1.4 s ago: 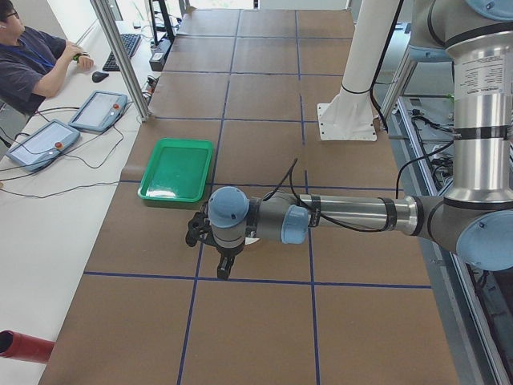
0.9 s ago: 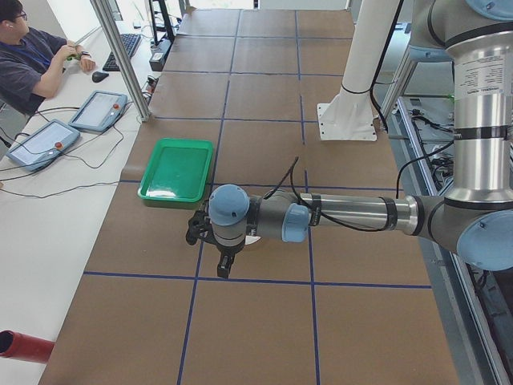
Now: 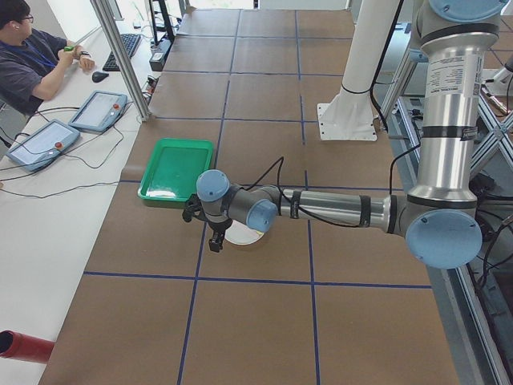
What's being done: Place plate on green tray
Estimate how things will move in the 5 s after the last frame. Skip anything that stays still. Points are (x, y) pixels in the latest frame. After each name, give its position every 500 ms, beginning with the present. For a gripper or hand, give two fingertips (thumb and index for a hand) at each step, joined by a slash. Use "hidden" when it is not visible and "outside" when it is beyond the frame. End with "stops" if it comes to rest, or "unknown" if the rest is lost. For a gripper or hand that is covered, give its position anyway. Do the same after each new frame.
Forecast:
white plate with yellow utensil: (244, 225) (244, 224) (244, 223) (247, 211) (250, 199) (246, 187) (217, 179) (189, 171) (175, 168) stops
thin rod with green handle: (82, 39) (81, 40) (79, 40) (78, 39) (77, 38) (76, 36) (75, 34) (74, 31) stops
robot gripper: (212, 249)/(217, 251) (217, 252)/(222, 253) (222, 254)/(227, 255) (226, 240)/(231, 241) (230, 223)/(235, 225) (229, 208)/(234, 210) (208, 198)/(213, 199) (188, 189)/(192, 189) (177, 182)/(182, 182) (180, 185)/(185, 185) (186, 191)/(192, 191)
human hand on the right: (80, 63)/(86, 70) (80, 63)/(86, 70) (80, 63)/(86, 70) (77, 63)/(83, 70) (73, 62)/(80, 69) (70, 61)/(77, 69) (70, 59)/(76, 66) (70, 57)/(74, 64) stops

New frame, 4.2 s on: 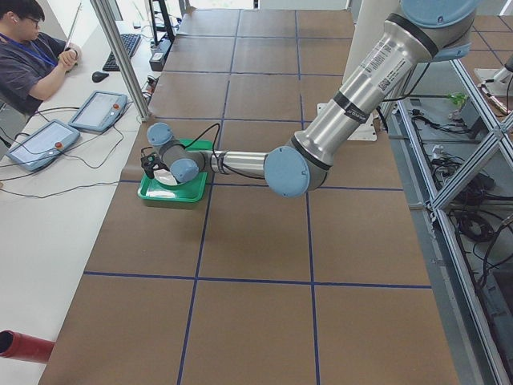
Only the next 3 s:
thin rod with green handle: (73, 30) (73, 30) (73, 30) (62, 25) (50, 24) (36, 27) (22, 31)
robot gripper: (176, 181)/(181, 181) (182, 187)/(188, 187) (189, 194)/(194, 194) (193, 238)/(198, 239) (197, 270)/(203, 272) (204, 278)/(209, 279) (210, 286)/(215, 287)
human hand on the left: (69, 52)/(75, 55) (70, 52)/(76, 55) (70, 52)/(77, 55) (63, 44)/(71, 48) (53, 37)/(61, 43) (39, 34)/(47, 39) (24, 30)/(32, 36)
human hand on the right: (69, 55)/(74, 62) (69, 55)/(74, 62) (70, 55)/(74, 62) (75, 58)/(80, 64) (78, 61)/(84, 66) stops

